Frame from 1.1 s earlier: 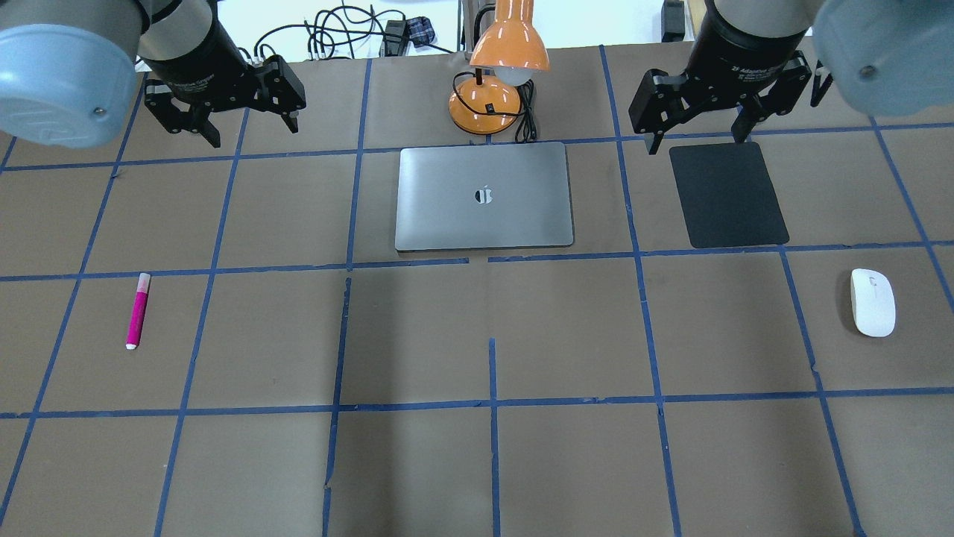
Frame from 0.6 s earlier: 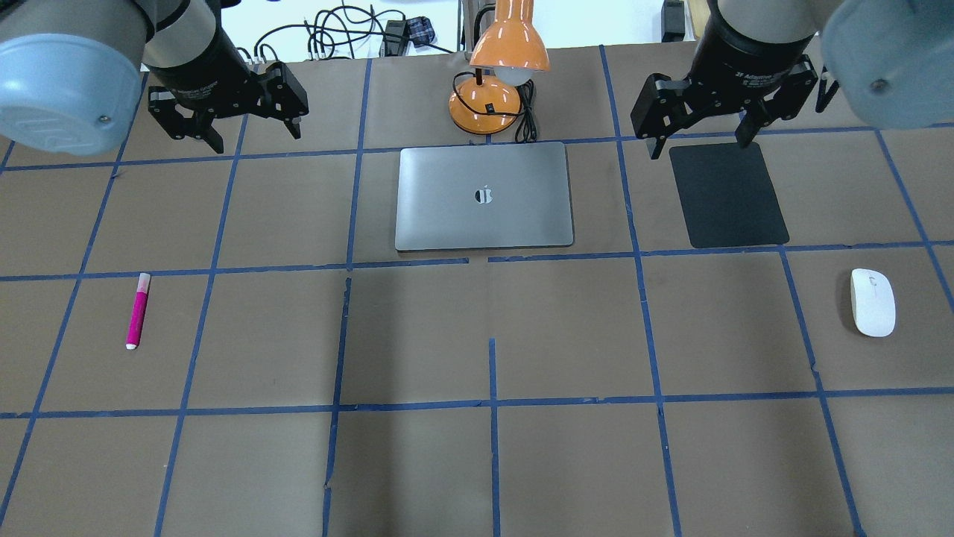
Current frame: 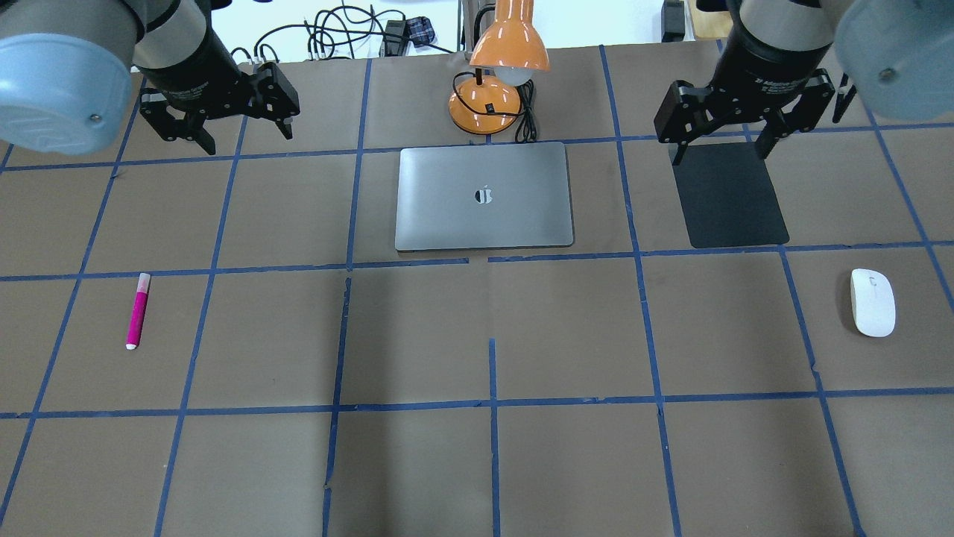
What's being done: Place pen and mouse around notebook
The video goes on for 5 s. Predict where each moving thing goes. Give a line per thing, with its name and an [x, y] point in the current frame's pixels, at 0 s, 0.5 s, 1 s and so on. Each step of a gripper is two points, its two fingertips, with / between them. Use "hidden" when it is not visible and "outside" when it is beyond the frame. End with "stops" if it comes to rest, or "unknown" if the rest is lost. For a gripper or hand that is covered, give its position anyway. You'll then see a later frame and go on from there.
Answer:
pink marker pen: [137, 310] [137, 310] [137, 310] [137, 310] [137, 310] [135, 307] [150, 290] [212, 245] [301, 233] [405, 253] [479, 287]
white computer mouse: [872, 303] [872, 303] [872, 303] [872, 303] [872, 303] [880, 290] [864, 259] [777, 193] [743, 185] [736, 190] [732, 192]
robot's left gripper: [214, 149]/[284, 135] [112, 187]/[176, 178] [95, 236]/[149, 235] [108, 272]/[155, 271] [133, 283]/[153, 282] [142, 284]/[149, 284] [146, 262]/[153, 261] [204, 219]/[213, 217] [281, 218]/[288, 212] [390, 239]/[395, 232] [452, 289]/[455, 282]
robot's right gripper: [678, 160]/[757, 155] [773, 199]/[841, 196] [824, 258]/[886, 261] [846, 290]/[906, 296] [848, 303]/[908, 309] [849, 308]/[893, 313] [854, 251]/[895, 252] [751, 190]/[785, 184] [721, 193]/[753, 187] [716, 199]/[748, 195] [711, 194]/[758, 190]

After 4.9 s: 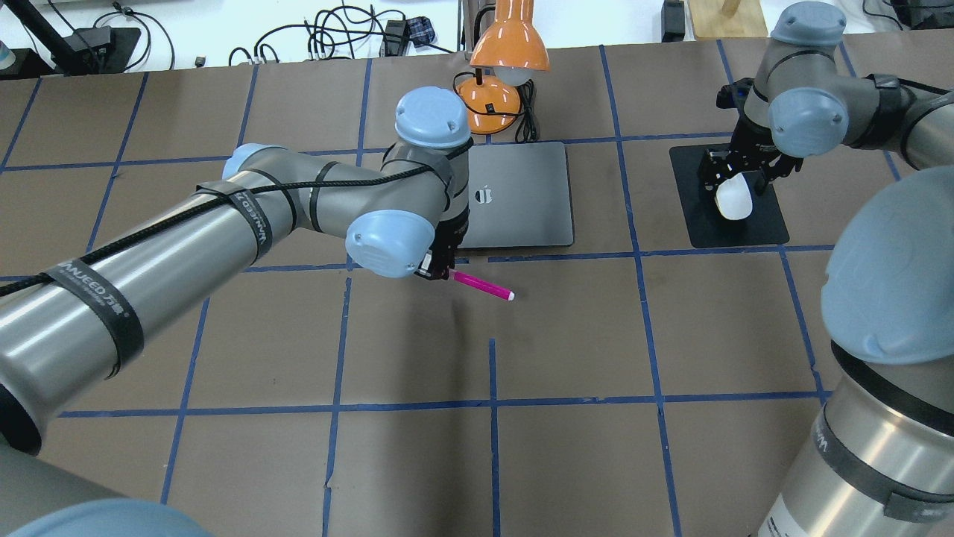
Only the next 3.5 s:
pink marker pen: [477, 283] [485, 297] [494, 311] stops
robot's left gripper: [441, 273]/[444, 266] [467, 308]/[470, 301] [454, 310]/[464, 288] [406, 272]/[444, 235] [274, 187]/[342, 166] [230, 149]/[304, 137] [241, 141]/[314, 125] [238, 129]/[310, 111]
robot's right gripper: [712, 197]/[753, 194] [715, 178]/[768, 173] [705, 154]/[763, 145] [693, 146]/[758, 132] [669, 134]/[745, 118] [656, 134]/[735, 127] [648, 133]/[726, 132] [646, 130]/[723, 128]

